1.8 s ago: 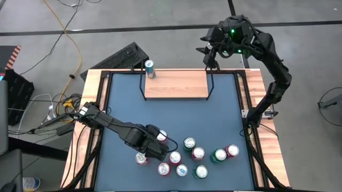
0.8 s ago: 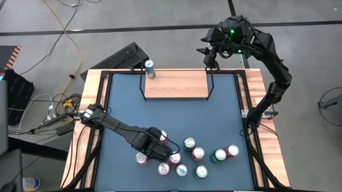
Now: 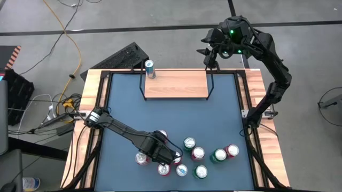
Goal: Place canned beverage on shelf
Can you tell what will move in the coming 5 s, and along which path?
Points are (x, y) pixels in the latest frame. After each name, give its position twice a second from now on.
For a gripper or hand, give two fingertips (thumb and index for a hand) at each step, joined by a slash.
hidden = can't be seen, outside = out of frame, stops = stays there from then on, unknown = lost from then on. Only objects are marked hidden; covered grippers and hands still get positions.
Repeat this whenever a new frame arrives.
robot's left gripper: (149, 148)/(157, 154) (151, 146)/(159, 152) (151, 141)/(158, 149) (149, 143)/(157, 150) (150, 144)/(158, 151) stops

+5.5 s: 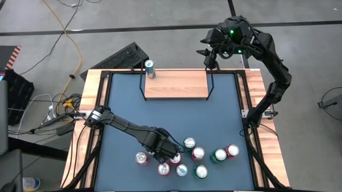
slim blue and silver can: (152, 150) (152, 150) (152, 150) (152, 150) (152, 150) (152, 151) (152, 151) hidden hidden (156, 105) (155, 92)
robot's left gripper: (150, 143)/(158, 152) (150, 143)/(158, 153) (148, 144)/(159, 155) (150, 145)/(161, 154) (150, 147)/(162, 155) (150, 148)/(160, 155) (150, 149)/(156, 155) (147, 139)/(149, 148) (153, 129)/(148, 137) (153, 106)/(148, 114) (150, 79)/(146, 87)

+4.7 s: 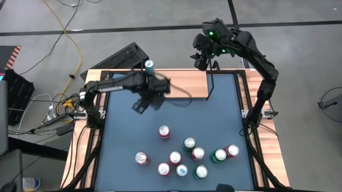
slim blue and silver can: (156, 105) (154, 84) (154, 85) (153, 82) (152, 81) (151, 82) (152, 83) (153, 83) (154, 83) (156, 83) (157, 84)
hand on the left: outside outside (134, 190)/(129, 183) (141, 186)/(132, 182) (145, 183)/(135, 181) (147, 182)/(137, 179) (151, 183)/(142, 179) (152, 185)/(143, 180) (153, 183)/(144, 180) (153, 184)/(143, 183) (152, 184)/(140, 186)
robot's left gripper: (154, 96)/(149, 103) (153, 76)/(149, 83) (155, 77)/(149, 82) (154, 73)/(147, 77) (153, 74)/(146, 78) (152, 73)/(145, 77) (153, 74)/(146, 77) (154, 75)/(147, 78) (155, 76)/(147, 78) (158, 74)/(150, 79) (156, 76)/(149, 80)
robot's right gripper: (191, 56)/(195, 48) (194, 40)/(198, 33) (195, 38)/(200, 31) stops

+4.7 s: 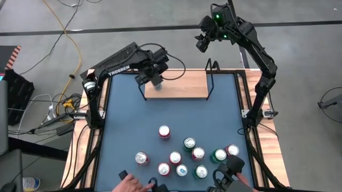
hand on the left: (153, 184)/(142, 185) (150, 184)/(139, 186) (148, 183)/(136, 188) (146, 183)/(135, 189) outside outside outside outside outside outside outside
robot's left gripper: (158, 75)/(150, 79) (157, 74)/(150, 80) (157, 74)/(151, 80) (156, 72)/(151, 80) (156, 69)/(156, 78) (161, 81)/(161, 81) (160, 83)/(160, 83) (159, 81)/(159, 81) (158, 80)/(158, 80) (157, 78)/(157, 78) (155, 78)/(155, 78)

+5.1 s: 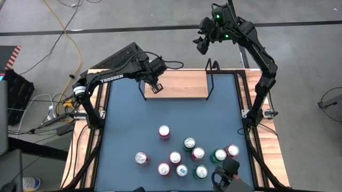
hand on the right: (224, 182)/(234, 175) (224, 182)/(234, 175) (224, 182)/(234, 175) (224, 182)/(233, 175) (224, 182)/(233, 175) (223, 182)/(233, 175) (223, 182)/(233, 175) (223, 182)/(233, 175) (221, 183)/(230, 176) (206, 186)/(215, 180) (192, 189)/(201, 184)
robot's left gripper: (155, 78)/(155, 78) (161, 81)/(161, 81) (162, 84)/(162, 84) (160, 82)/(160, 82) (159, 80)/(159, 80) (159, 77)/(159, 77) (164, 81)/(164, 81) (160, 82)/(160, 82) (161, 78)/(161, 78) (160, 77)/(160, 77) (157, 69)/(157, 69)
robot's right gripper: (194, 41)/(198, 34) (194, 41)/(198, 34) (194, 41)/(198, 34) (194, 41)/(198, 34) (194, 41)/(198, 34) (194, 41)/(198, 34) (194, 41)/(198, 34) (193, 41)/(198, 34) (193, 41)/(198, 34) (193, 41)/(198, 34) (186, 48)/(189, 41)

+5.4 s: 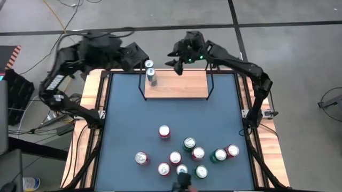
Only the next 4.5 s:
hand on the right: (181, 191)/(189, 187) outside outside (163, 191)/(172, 188) (164, 191)/(173, 186) (166, 191)/(175, 187) (165, 191)/(174, 187) (164, 191)/(173, 188) (163, 191)/(172, 188) outside
robot's left gripper: (128, 48)/(128, 48) (126, 50)/(126, 50) (128, 52)/(128, 52) (128, 52)/(128, 52) (127, 52)/(127, 52) (127, 51)/(127, 51) (127, 51)/(127, 51) (127, 51)/(127, 51) (127, 51)/(127, 51) (131, 58)/(131, 58)
robot's right gripper: (166, 62)/(168, 55) (157, 68)/(160, 60) (153, 71)/(157, 64) (152, 77)/(156, 70) (154, 76)/(158, 69) (156, 76)/(159, 70) (156, 74)/(158, 72) (156, 74)/(157, 71) (155, 73)/(156, 70) (163, 64)/(165, 60)

